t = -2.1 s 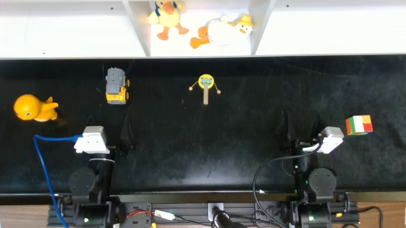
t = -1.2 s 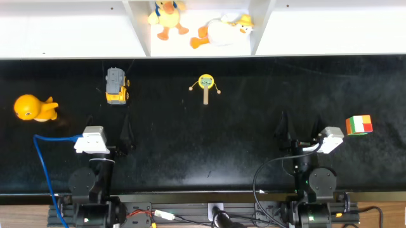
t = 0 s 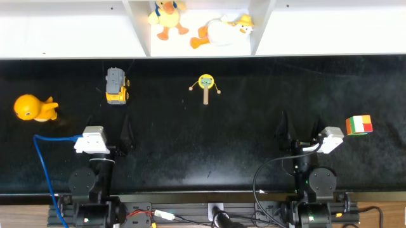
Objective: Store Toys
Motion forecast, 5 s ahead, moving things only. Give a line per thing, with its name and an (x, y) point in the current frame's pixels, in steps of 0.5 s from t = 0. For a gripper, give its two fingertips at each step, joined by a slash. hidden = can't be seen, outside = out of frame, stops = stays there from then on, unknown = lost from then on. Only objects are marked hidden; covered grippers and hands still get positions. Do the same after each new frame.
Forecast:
robot's left gripper: (94, 116)/(127, 116) (94, 116)/(127, 116) (94, 115)/(127, 115) (45, 139)/(82, 122) (13, 152)/(47, 125) outside/(16, 136) outside/(17, 117) (2, 123)/(33, 111) (13, 114)/(41, 106) (24, 113)/(43, 108) (27, 108)/(32, 106)

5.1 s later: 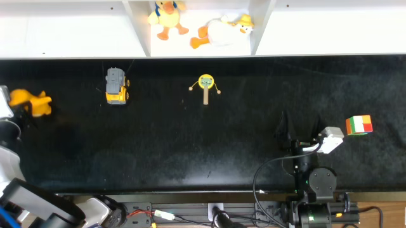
yellow rubber duck toy: (30, 103) (38, 52) (42, 40) (44, 32) (43, 31) stops
robot's left gripper: (25, 104)/(30, 103) (32, 52)/(37, 52) (39, 37)/(42, 36) (40, 34)/(46, 32) (32, 34)/(54, 28) (27, 34)/(58, 26) (19, 56)/(56, 48) (66, 76)/(103, 78) (95, 77)/(125, 78) (103, 81)/(128, 81) (107, 81)/(124, 81)

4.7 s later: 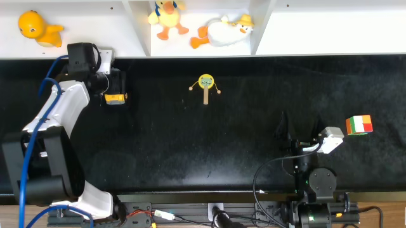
yellow and grey toy truck: (115, 86) (113, 85) (107, 79) (106, 61) (106, 44) (106, 37) stops
robot's left gripper: (107, 81)/(125, 81) (107, 81)/(124, 80) (99, 72)/(117, 71) (96, 40)/(115, 41) (96, 29)/(115, 30) (95, 28)/(117, 29) (92, 28)/(124, 30) (84, 40)/(118, 41) (68, 83)/(106, 79) (70, 93)/(107, 89) (73, 98)/(109, 94)

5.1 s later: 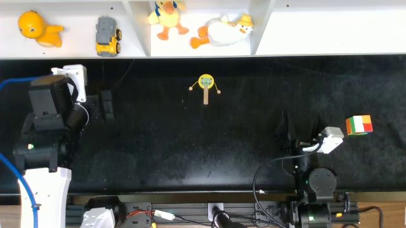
robot's left gripper: (73, 99)/(109, 95) (70, 106)/(106, 100) (82, 117)/(113, 110) stops
robot's right gripper: (285, 111)/(315, 115) (285, 111)/(315, 115) (285, 111)/(315, 115) (285, 111)/(315, 115) (285, 111)/(315, 115) (285, 111)/(315, 115) (286, 110)/(316, 114) (273, 114)/(302, 113) (264, 85)/(298, 80) (217, 84)/(248, 69) (195, 102)/(220, 92)

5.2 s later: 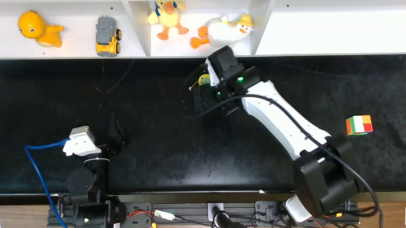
yellow rattle drum: (206, 86) (206, 86) (206, 86) (206, 86) (206, 86) (210, 85) (217, 82) (238, 72) (289, 51) (297, 36) (286, 28)
robot's right gripper: (194, 103)/(221, 96) (197, 102)/(221, 100) (195, 102)/(215, 101) (205, 106)/(211, 106) (208, 106)/(208, 106) (213, 112)/(213, 112) (221, 113)/(221, 113) (242, 109)/(242, 109) (289, 79)/(289, 79) (292, 60)/(292, 60) (284, 50)/(284, 50)

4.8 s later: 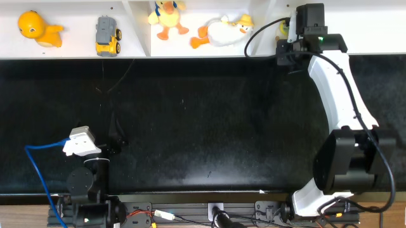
yellow rattle drum: (287, 32) (283, 23) (280, 25) stops
Rubik's cube: hidden hidden hidden hidden (359, 125) (359, 125) (359, 125) (359, 125) (358, 125) (359, 119) (376, 96)
robot's right gripper: (287, 54)/(287, 54) (282, 46)/(284, 45) (273, 51)/(296, 51) (286, 85)/(318, 100) (366, 100)/(384, 135) (372, 119)/(382, 151) (364, 115)/(373, 144) (359, 112)/(368, 138) (354, 115)/(361, 131) (352, 118)/(357, 130) (366, 79)/(378, 87)

